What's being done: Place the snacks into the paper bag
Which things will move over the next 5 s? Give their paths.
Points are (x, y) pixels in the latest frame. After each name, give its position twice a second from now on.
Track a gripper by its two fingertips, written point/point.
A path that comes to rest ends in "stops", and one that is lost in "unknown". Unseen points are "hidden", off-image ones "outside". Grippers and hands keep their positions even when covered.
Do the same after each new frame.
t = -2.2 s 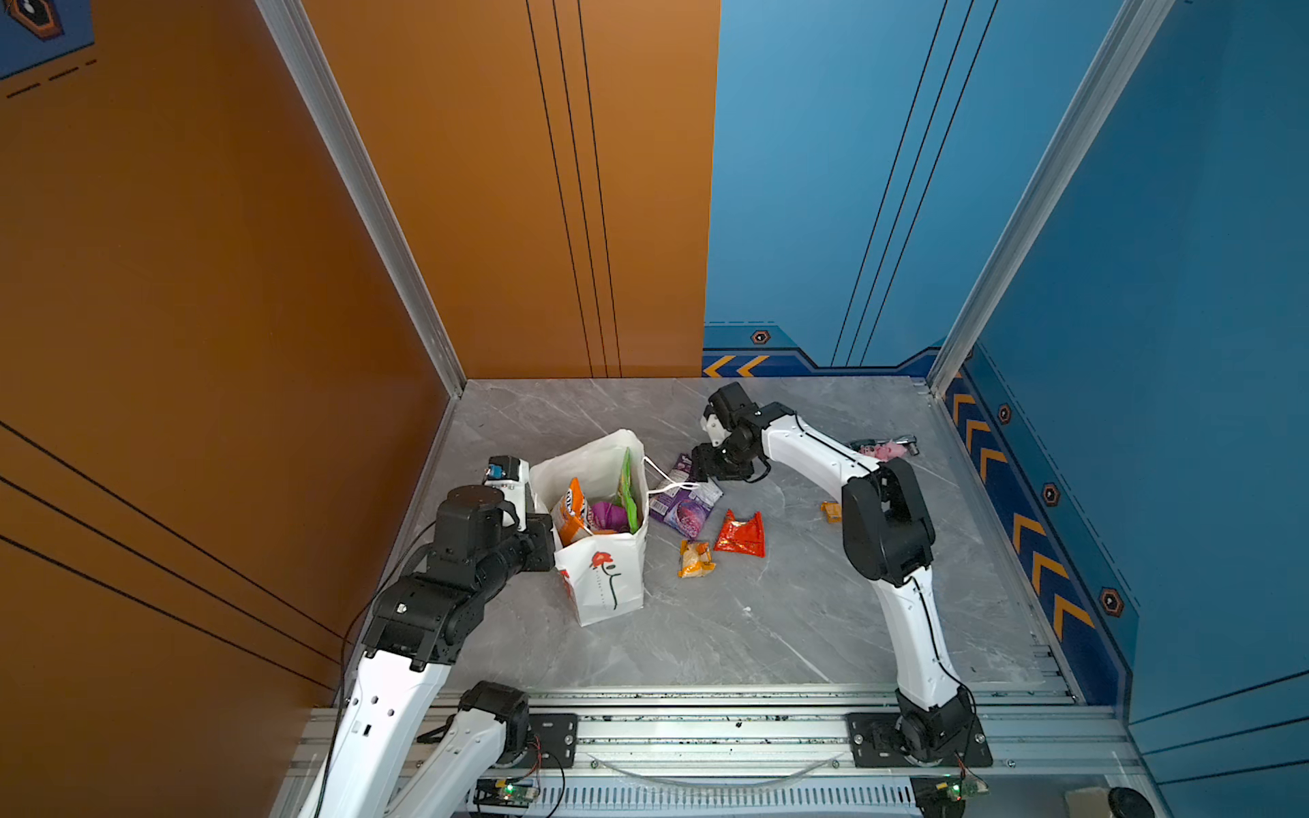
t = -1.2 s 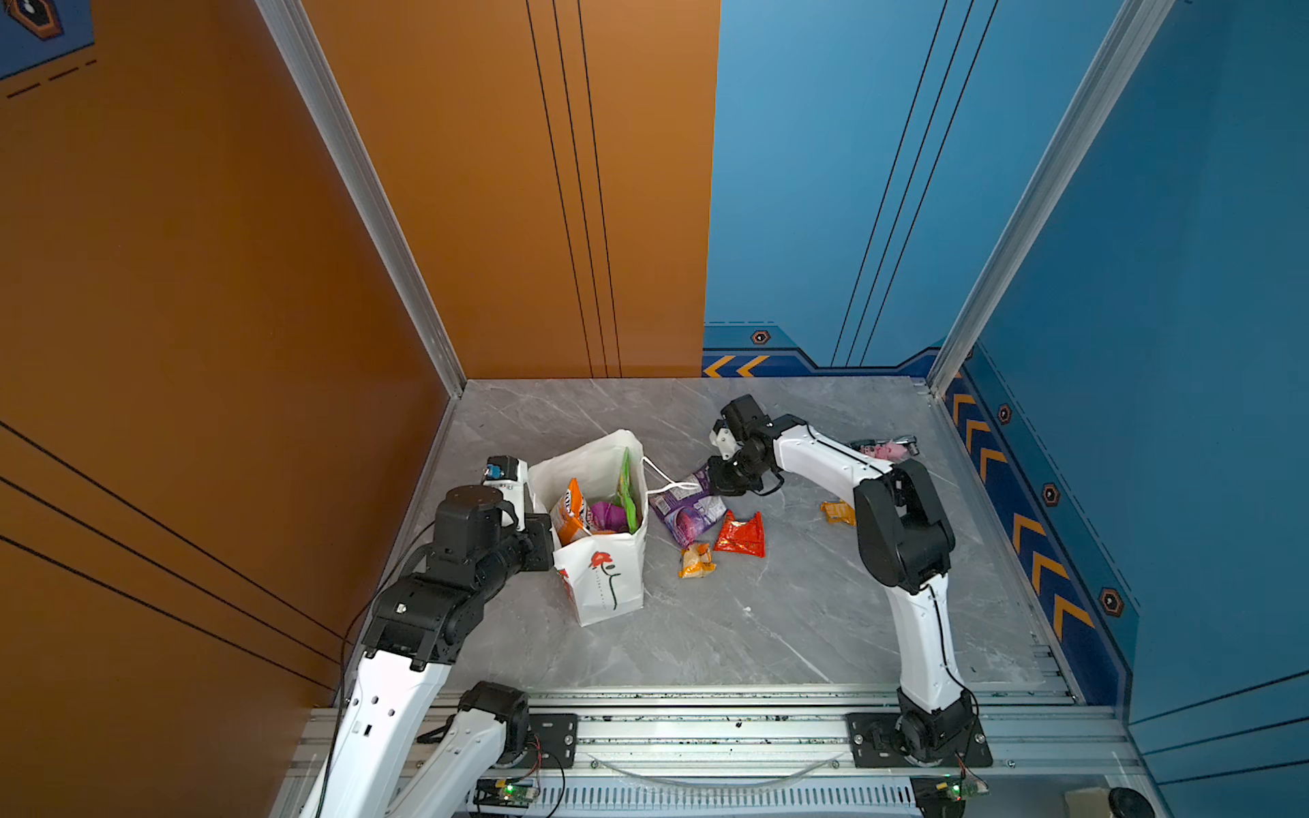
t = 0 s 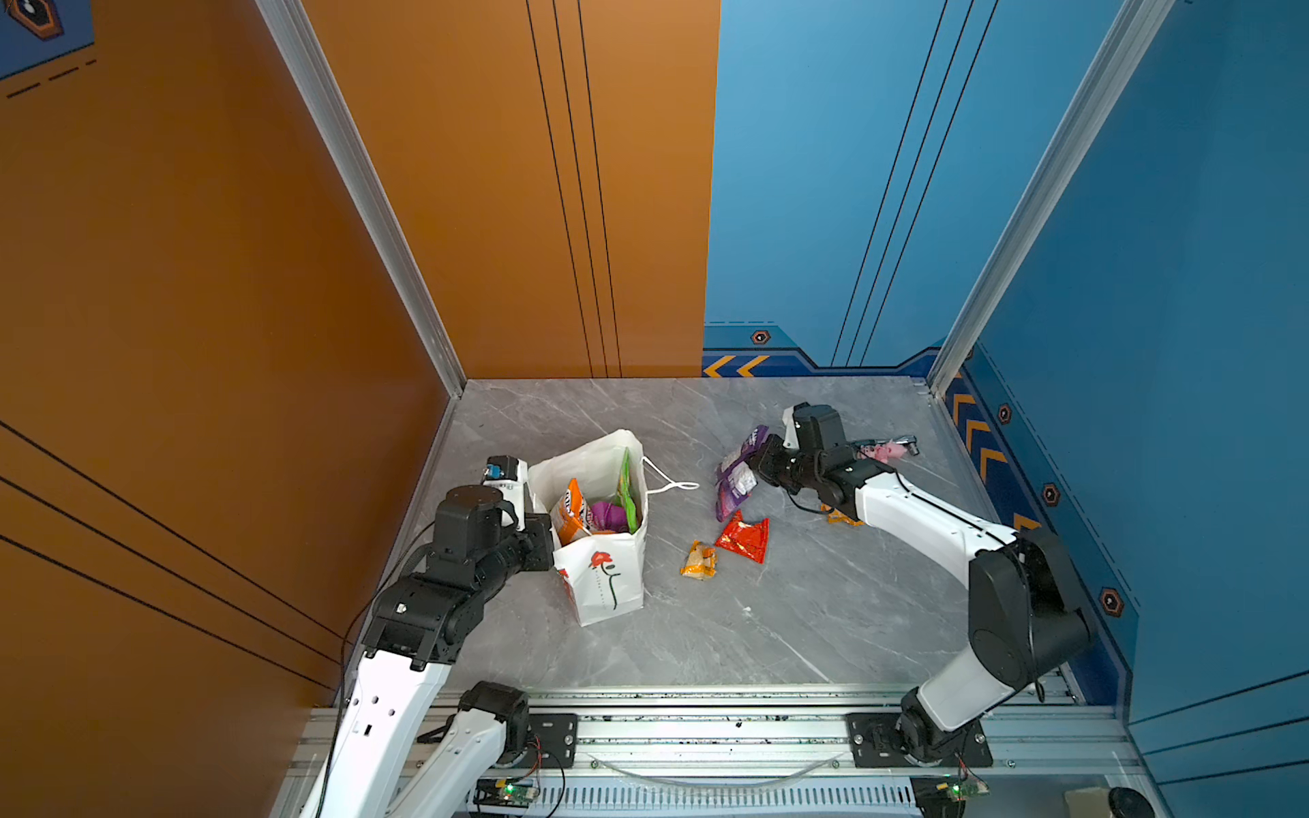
purple snack bag: (744, 470) (750, 469) (755, 477) (757, 490) (749, 484) (711, 438) (664, 430) (636, 438) (624, 460) (614, 479) (603, 491)
robot's right gripper: (746, 458)/(747, 458) (756, 451)/(757, 452) (758, 468)/(759, 469) (762, 484)/(764, 484) (759, 476)/(761, 476) (724, 431)/(725, 431) (671, 423)/(672, 422) (630, 436)/(632, 436) (618, 460)/(620, 459) (605, 474)/(607, 474) (591, 485)/(593, 484)

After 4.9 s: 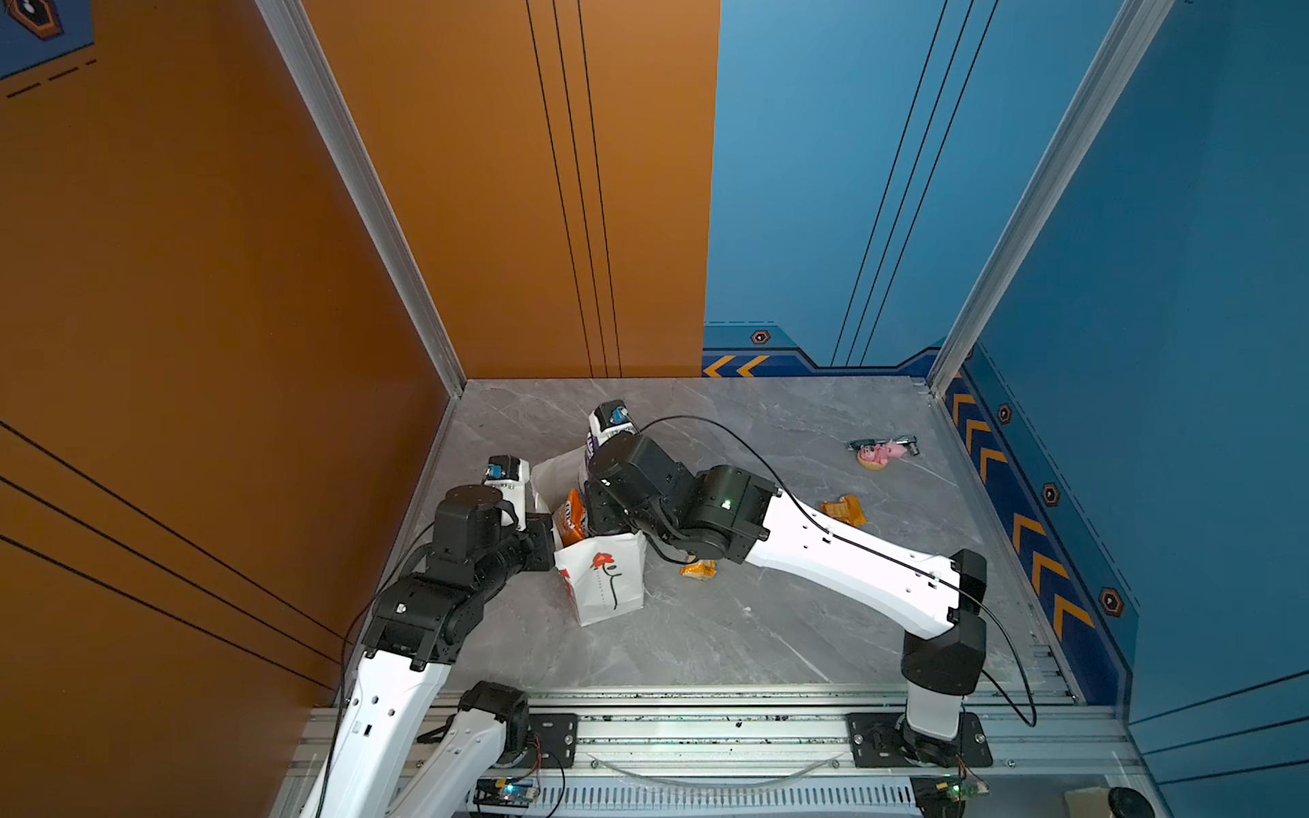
purple snack bag: (605, 489) (597, 495) (589, 501) stops
robot's right gripper: (594, 481)/(596, 480) (583, 496)/(585, 496) (571, 503)/(572, 503) (568, 516)/(569, 516) (568, 516)/(570, 516) (553, 516)/(571, 509) (568, 482)/(593, 473) (636, 466)/(664, 457) (724, 443)/(754, 444) (760, 465)/(794, 470) (807, 491)/(842, 505)

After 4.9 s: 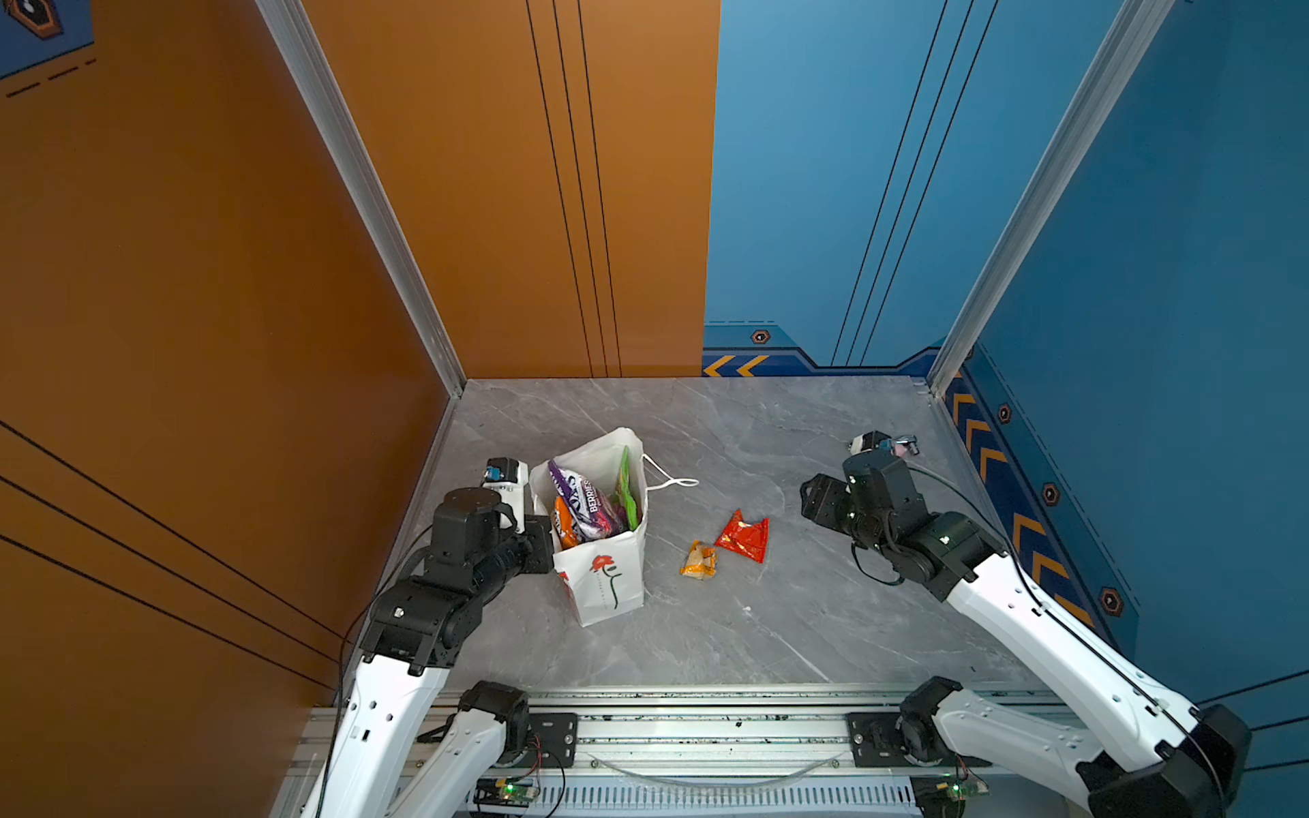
crinkled orange snack packet: hidden hidden (843, 509) (843, 509) (843, 509) (845, 505) (843, 517) (841, 529) (829, 526) (811, 472) (726, 430)
robot's right gripper: (803, 488)/(837, 501) (819, 510)/(852, 527) (846, 509)/(878, 529) (850, 513)/(875, 530) (847, 506)/(864, 518) (850, 511)/(853, 514) (853, 525)/(854, 525) (853, 536)/(854, 537) (840, 531)/(841, 531) (823, 476)/(824, 476) (742, 434)/(744, 434)

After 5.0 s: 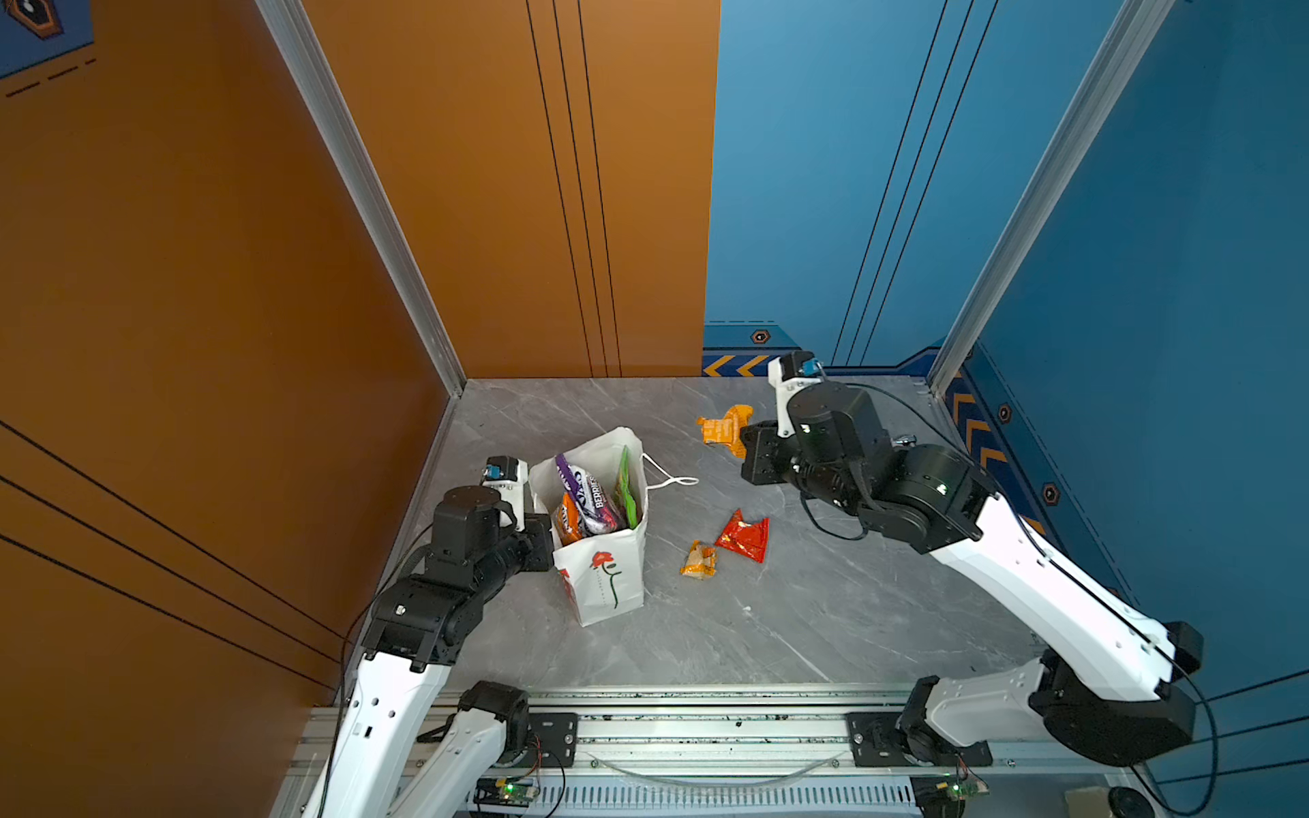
crinkled orange snack packet: (726, 429) (646, 444) (608, 472) hidden hidden hidden hidden hidden (609, 491) stops
robot's right gripper: (742, 434)/(744, 434) (662, 437)/(664, 436) (631, 463)/(633, 463) (621, 465)/(622, 464) (596, 492)/(597, 492) (586, 498)/(600, 490) (574, 490)/(608, 471) (667, 477)/(709, 456) (744, 482)/(786, 483) (741, 509)/(784, 513) (737, 522)/(783, 526)

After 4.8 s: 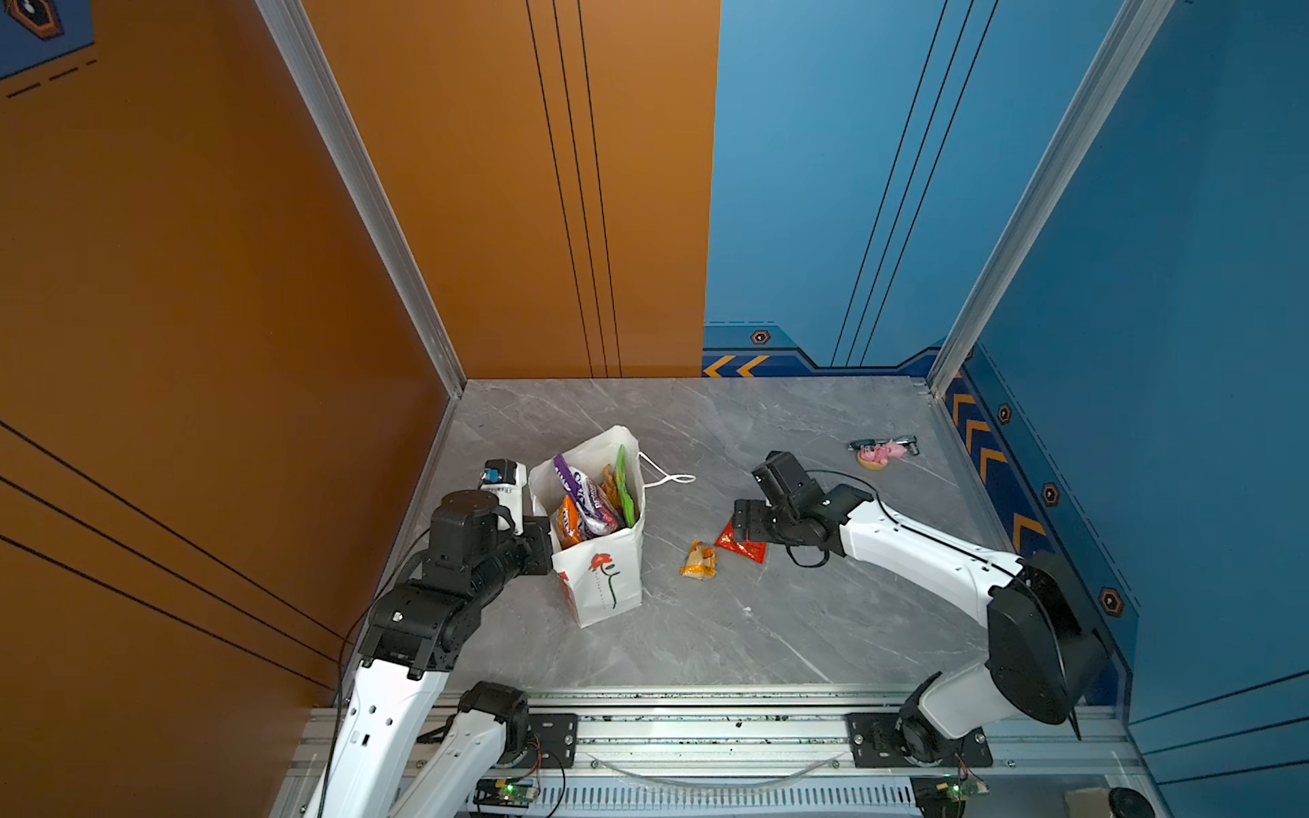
red snack packet: (742, 538) (742, 538) (742, 535) (744, 532) (749, 528) (757, 516) (753, 474) (703, 432) (620, 440) (603, 450) (599, 479)
robot's right gripper: (734, 523)/(781, 526) (733, 527)/(776, 530) (739, 527)/(765, 531) (743, 528)/(756, 531) (753, 531)/(762, 534) (758, 513)/(766, 515) (769, 465)/(776, 467) (708, 430)/(717, 430) (626, 444)/(636, 441) (608, 454)/(618, 450) (603, 470)/(613, 466)

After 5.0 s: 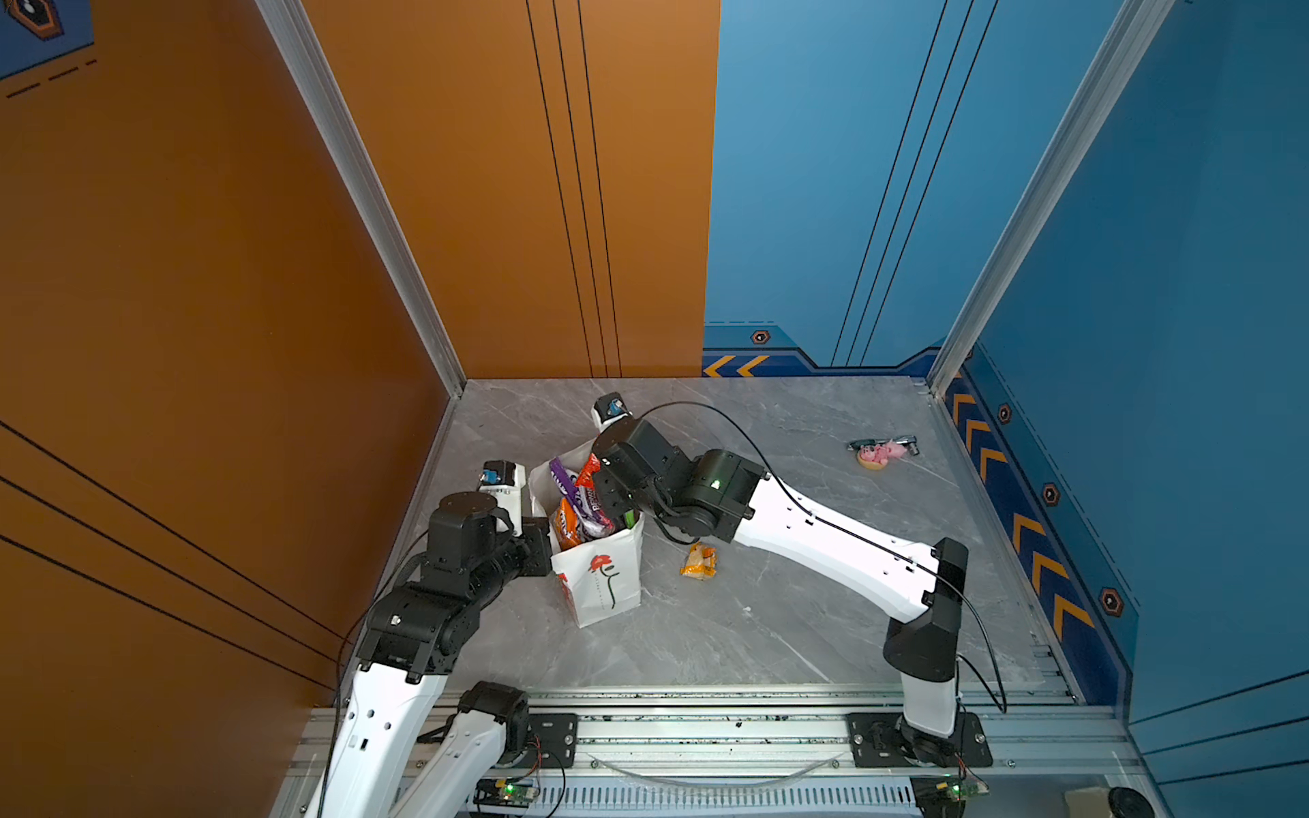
robot's right gripper: (603, 470)/(613, 466) (591, 490)/(612, 480) (588, 489)/(616, 475) (594, 479)/(633, 458) (647, 498)/(689, 476) (724, 521)/(767, 519) (709, 537)/(746, 556) (690, 546)/(719, 572) (694, 552)/(716, 576) (696, 553)/(710, 568) (699, 557)/(702, 562)

